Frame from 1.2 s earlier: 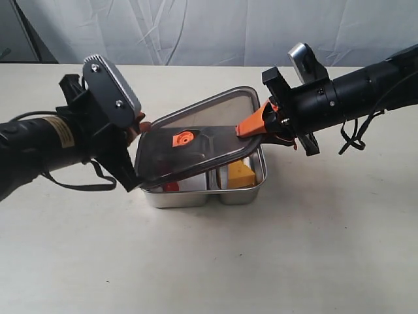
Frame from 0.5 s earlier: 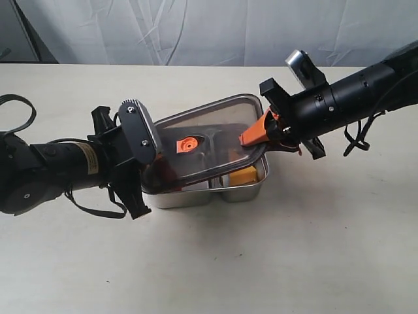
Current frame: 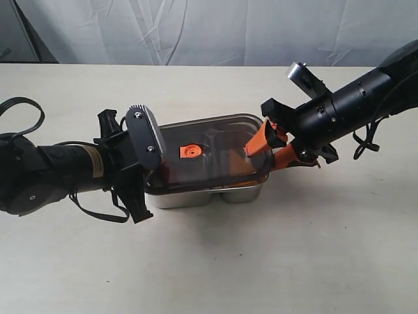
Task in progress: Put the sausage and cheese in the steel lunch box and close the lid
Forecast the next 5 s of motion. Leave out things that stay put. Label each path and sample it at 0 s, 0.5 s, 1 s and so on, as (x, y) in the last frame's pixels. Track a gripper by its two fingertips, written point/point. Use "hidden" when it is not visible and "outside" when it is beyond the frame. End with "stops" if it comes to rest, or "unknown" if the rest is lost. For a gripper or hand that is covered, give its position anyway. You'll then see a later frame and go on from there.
robot's left gripper: (148, 149)/(148, 149) (148, 150)/(148, 150) (148, 150)/(148, 150) (148, 147)/(149, 148) (143, 134)/(143, 134) (142, 135)/(142, 135) (86, 39)/(86, 39) outside outside outside outside
robot's right gripper: (244, 152)/(265, 165) (260, 143)/(285, 152) (247, 154)/(248, 154) (239, 166)/(239, 166) (244, 118)/(244, 118) (241, 122)/(241, 122) (279, 22)/(279, 22) (351, 137)/(351, 137) (352, 142)/(352, 142) stops

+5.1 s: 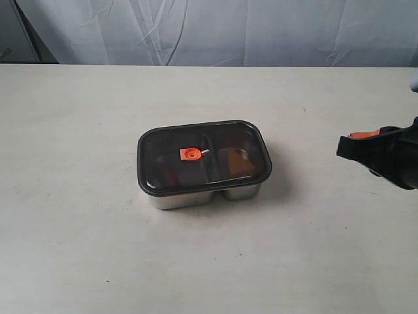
robot's right gripper: (352, 142)/(352, 142) (353, 141)/(353, 141) (354, 139)/(354, 139) (398, 133)/(398, 133) outside outside outside outside outside outside outside

